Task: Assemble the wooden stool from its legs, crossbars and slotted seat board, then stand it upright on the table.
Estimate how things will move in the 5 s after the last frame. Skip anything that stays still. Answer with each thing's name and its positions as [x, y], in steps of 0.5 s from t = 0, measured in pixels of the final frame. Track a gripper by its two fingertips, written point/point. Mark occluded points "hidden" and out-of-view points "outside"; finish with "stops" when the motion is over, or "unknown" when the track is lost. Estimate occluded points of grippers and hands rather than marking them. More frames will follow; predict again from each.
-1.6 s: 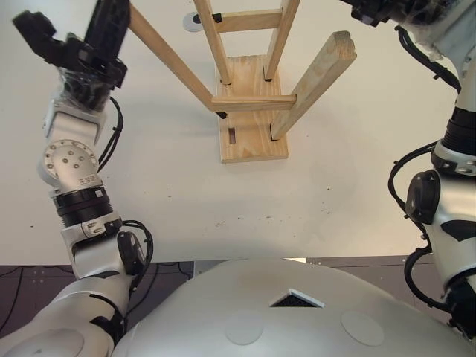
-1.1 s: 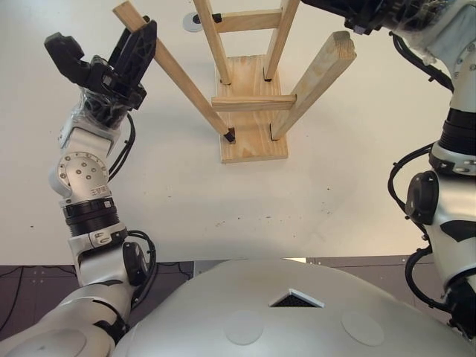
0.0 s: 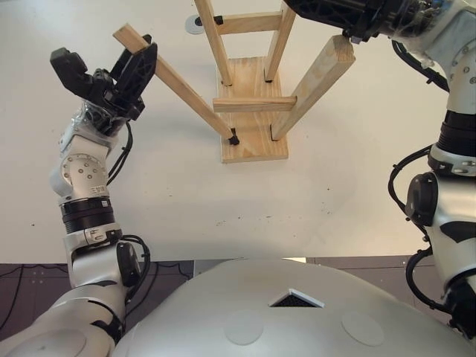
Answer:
wooden stool leg: [175, 83] [181, 81] [186, 79] [184, 84] [188, 81] [188, 82] [190, 81] stops
left gripper: [155, 43]/[149, 35] [170, 51]/[162, 37] [185, 59]/[174, 38] [182, 72]/[173, 48] [189, 77]/[184, 49] [189, 81]/[186, 52] [191, 82]/[188, 53] [192, 77]/[188, 50] stops
right gripper: [281, 0]/[287, 0] [273, 12]/[278, 10] [264, 24]/[270, 20] [265, 27]/[270, 23] [264, 27]/[269, 22] [263, 26]/[268, 22] stops

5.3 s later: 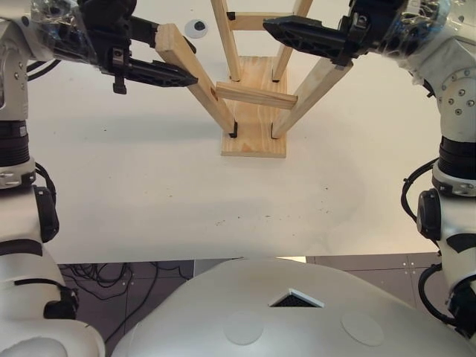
wooden stool leg: [195, 79] [197, 79] [203, 77] [214, 77] [221, 74] [235, 71] [248, 68] [254, 66] [261, 62] [269, 60] [275, 60]
wooden stool frame with slotted seat: [269, 77] [271, 77] [275, 78] [284, 77] [291, 76] [305, 72] [318, 68] [324, 67] [324, 67] [326, 66] [331, 65]
left gripper: [199, 80]/[196, 51] [201, 80]/[199, 51] [208, 76]/[206, 47] [219, 79]/[219, 49] [228, 77]/[228, 47] [242, 75]/[242, 45] [256, 72]/[256, 42] [261, 69]/[261, 39] [269, 64]/[269, 35] [278, 62]/[278, 33] [285, 63]/[285, 33]
right gripper: [263, 25]/[267, 20] [263, 27]/[267, 22] [252, 43]/[264, 2] [245, 64]/[253, 10] [247, 65]/[255, 17] [256, 38]/[264, 10] [266, 11]/[274, 3] [280, 0]/[286, 0] outside outside outside

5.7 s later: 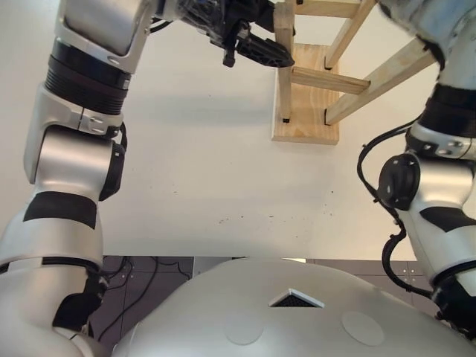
wooden stool leg: [284, 60] [292, 60] [296, 61] [296, 61] [297, 62] [304, 62] [310, 60] [308, 59] [307, 76] [310, 75] [313, 74]
wooden stool frame with slotted seat: [338, 64] [344, 64] [348, 63] [348, 64] [348, 64] [353, 66] [356, 65] [353, 60] [355, 76] [358, 79] [362, 82]
left gripper: [295, 63]/[295, 33] [303, 63]/[303, 33] [308, 63]/[308, 33] [308, 64]/[308, 34] [308, 65]/[308, 34] [317, 65]/[316, 34] [325, 63]/[322, 32] [325, 58]/[319, 28] [316, 77]/[310, 48] [276, 89]/[270, 72] [236, 100]/[230, 96]
right gripper: outside outside [322, 70]/[324, 14] [320, 76]/[322, 43] [317, 83]/[320, 71] [321, 85]/[324, 73] [324, 76]/[327, 64] [321, 36]/[325, 21] outside outside outside

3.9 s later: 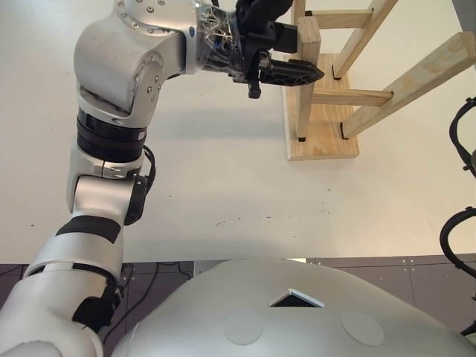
wooden stool leg: [306, 76] [309, 75] [312, 75] [299, 71] [270, 67] [220, 68] [185, 71] [207, 80] [215, 78] [206, 89] [209, 95]
wooden stool frame with slotted seat: [354, 76] [357, 79] [361, 81] [354, 82] [334, 80] [288, 74] [258, 74] [292, 95] [303, 98] stops
left gripper: [324, 74]/[318, 43] [284, 86]/[278, 67] [244, 98]/[238, 91] [227, 88]/[220, 86] [217, 70]/[210, 70] [175, 83]/[169, 83] [146, 91]/[139, 91] [163, 81]/[154, 80] outside [219, 0]/[205, 0] outside
right gripper: outside outside outside outside [350, 100]/[357, 96] [347, 64]/[355, 61] [335, 37]/[342, 35] [284, 51]/[291, 48] [274, 48]/[281, 46] [271, 54]/[279, 51] [332, 35]/[341, 34]

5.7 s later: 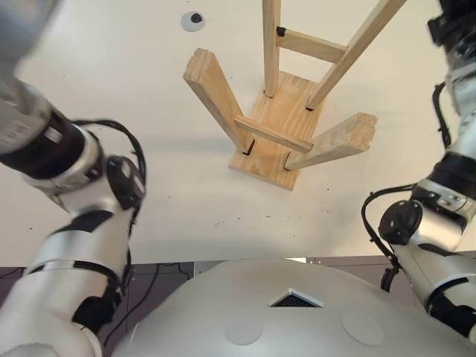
wooden stool leg: [219, 101] [222, 103] [217, 108] [229, 107] [197, 103] [190, 101] [183, 85] [167, 53] [161, 48] [167, 41] [183, 36]
wooden stool frame with slotted seat: [300, 100] [304, 103] [290, 97] [291, 88] [277, 95] [275, 97] [272, 92] [261, 84] [256, 85] [250, 88] [239, 86]
left gripper: outside [234, 0]/[220, 0] [184, 135]/[179, 132] [241, 153]/[236, 148] [223, 146]/[217, 141] [211, 158]/[205, 153] [210, 155]/[205, 151] [216, 131]/[211, 126] [215, 133]/[210, 128] [206, 132]/[201, 126] [167, 115]/[161, 108]
right gripper: [439, 0]/[450, 0] [382, 55]/[391, 57] [329, 38]/[335, 34] [310, 74]/[315, 68] [277, 124]/[281, 120] [273, 135]/[278, 132] [262, 145]/[265, 140] [239, 151]/[242, 146] [279, 99]/[283, 94] [285, 85]/[290, 77] [303, 104]/[308, 92]

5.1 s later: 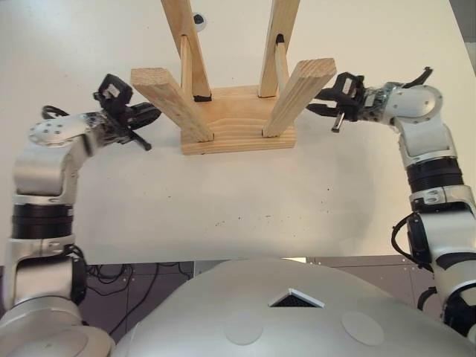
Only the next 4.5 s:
wooden stool leg: [185, 36] [189, 37] [197, 39] [206, 50] [218, 69] [206, 68] [205, 68] [205, 69] [204, 71] [187, 70]
wooden stool frame with slotted seat: [238, 86] [242, 86] [248, 88] [252, 85] [252, 79] [233, 69] [231, 68] [232, 69] [233, 71] [226, 47]
left gripper: [161, 113]/[156, 106] [189, 140]/[182, 128] [204, 140]/[197, 127] [209, 120]/[202, 112] [205, 82]/[199, 86] [167, 72]/[162, 75] [159, 103]/[151, 98] [175, 130]/[165, 118] [187, 132]/[178, 117] [154, 58]/[149, 52]
right gripper: [306, 107]/[310, 94] [295, 132]/[300, 112] [284, 140]/[290, 122] [275, 128]/[281, 117] [270, 98]/[275, 100] [295, 82]/[300, 81] [301, 109]/[308, 95] [292, 133]/[299, 113] [286, 133]/[293, 117] [288, 58]/[291, 62]

